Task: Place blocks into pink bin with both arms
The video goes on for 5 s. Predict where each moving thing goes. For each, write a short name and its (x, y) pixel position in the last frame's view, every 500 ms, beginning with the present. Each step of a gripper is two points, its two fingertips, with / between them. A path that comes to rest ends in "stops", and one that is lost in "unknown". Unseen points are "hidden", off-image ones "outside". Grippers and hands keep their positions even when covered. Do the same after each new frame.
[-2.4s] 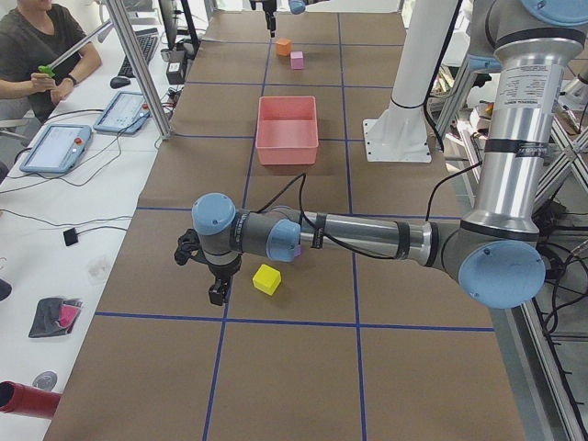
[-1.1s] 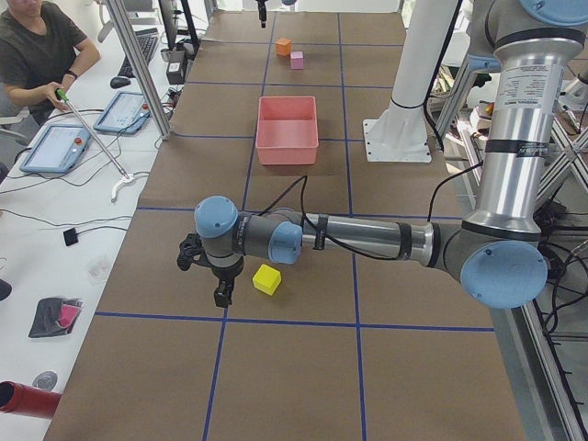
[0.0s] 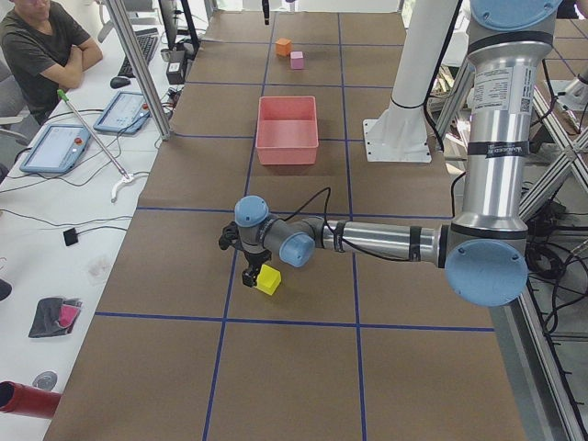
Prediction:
yellow block: (266, 279) (266, 279) (267, 279) (268, 279) (268, 279) (269, 277) (266, 238) (263, 200) (268, 168) (279, 141) (285, 127)
robot's left gripper: (256, 287)/(270, 264) (261, 292)/(275, 269) (262, 292)/(276, 270) (264, 288)/(276, 269) (267, 284)/(275, 271) (268, 283)/(276, 269) (263, 263)/(271, 250) (263, 209)/(269, 196) (262, 172)/(266, 159) (277, 142)/(279, 130) (297, 128)/(297, 117)
robot's right gripper: (268, 28)/(266, 20) (269, 28)/(267, 20) (272, 37)/(270, 29) (280, 47)/(277, 39) (285, 46)/(282, 37) (288, 48)/(291, 39) (288, 48)/(293, 40) (283, 49)/(288, 40) (280, 49)/(287, 41) (281, 50)/(288, 42) (279, 51)/(283, 45)

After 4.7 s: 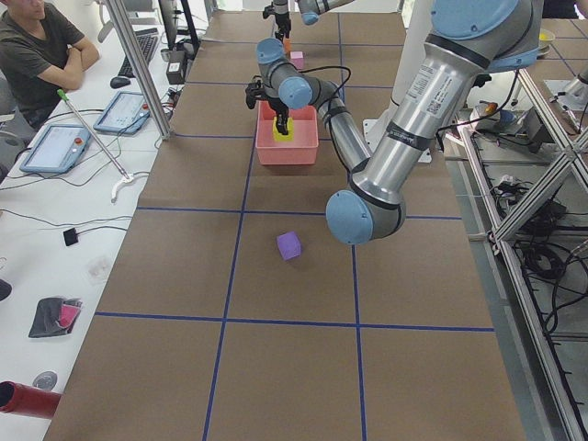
yellow block: (283, 130) (287, 124) (290, 124) (292, 136) hidden hidden hidden (292, 140) stops
orange block: (283, 45) (271, 46) (263, 53) (263, 71) (273, 88) (288, 105) (292, 114) (292, 120) stops
robot's left gripper: (287, 134)/(288, 123) (297, 125)/(298, 115) (291, 129)/(291, 119) (287, 132)/(289, 117) (278, 149)/(282, 131) (273, 191)/(283, 172) (277, 229)/(282, 209) (282, 242)/(276, 222) (279, 252)/(271, 233) (285, 256)/(276, 237) (293, 249)/(285, 234)
robot's right gripper: (281, 50)/(287, 43) (273, 51)/(278, 46) (259, 53)/(265, 50) (259, 73)/(266, 71) (271, 94)/(279, 91) (286, 109)/(293, 105) (290, 112)/(299, 106) (278, 90)/(289, 85) (274, 73)/(282, 67) (275, 71)/(282, 64) (280, 64)/(286, 56)

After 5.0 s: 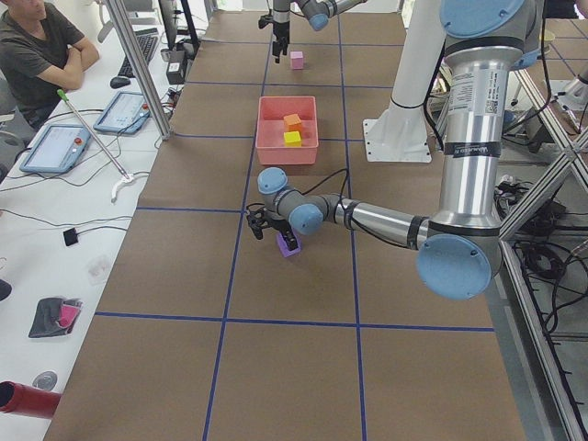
purple block: (288, 243) (286, 205) (284, 167) (285, 138) (290, 117) (299, 116) (306, 130) (307, 138) stops
pink block: (297, 60) (297, 60) (297, 60) hidden hidden hidden (277, 59) hidden hidden hidden hidden
robot's left gripper: (293, 249)/(284, 233) (293, 242)/(287, 229) (292, 192)/(286, 180) (287, 132)/(283, 120) (294, 116)/(290, 105) (304, 123)/(301, 114) (308, 133)/(305, 123) (297, 125)/(291, 110) (275, 112)/(268, 94) (269, 112)/(261, 94) (264, 117)/(257, 99)
robot's right gripper: (279, 64)/(286, 57) (291, 59)/(296, 50) (294, 60)/(296, 50) (294, 64)/(295, 55) (295, 64)/(296, 57) (285, 59)/(286, 55) (278, 68)/(282, 64) (294, 92)/(298, 88) (305, 104)/(309, 99) (305, 105)/(310, 97) (287, 84)/(295, 77)

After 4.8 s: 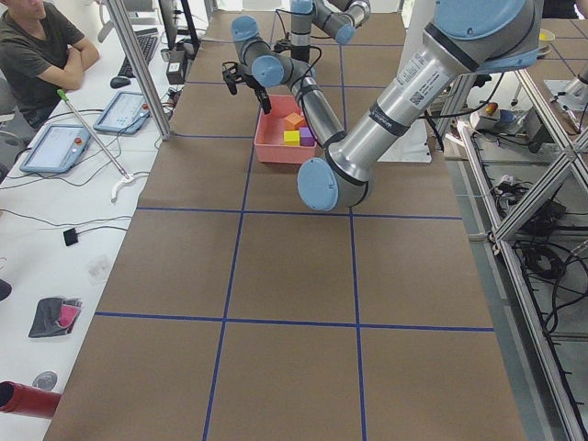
robot's left gripper: (267, 114)/(259, 97) (255, 141)/(251, 121) (236, 203)/(243, 180) (231, 261)/(243, 235) (235, 286)/(246, 256) (246, 296)/(254, 265) (251, 297)/(260, 265) (253, 296)/(261, 265) (260, 303)/(268, 271) stops
robot's right gripper: (297, 96)/(304, 88) (269, 54)/(278, 49) (264, 34)/(268, 26) (271, 23)/(273, 15) (272, 20)/(274, 12) (272, 20)/(274, 13) (274, 21)/(276, 13) (277, 22)/(279, 14) stops

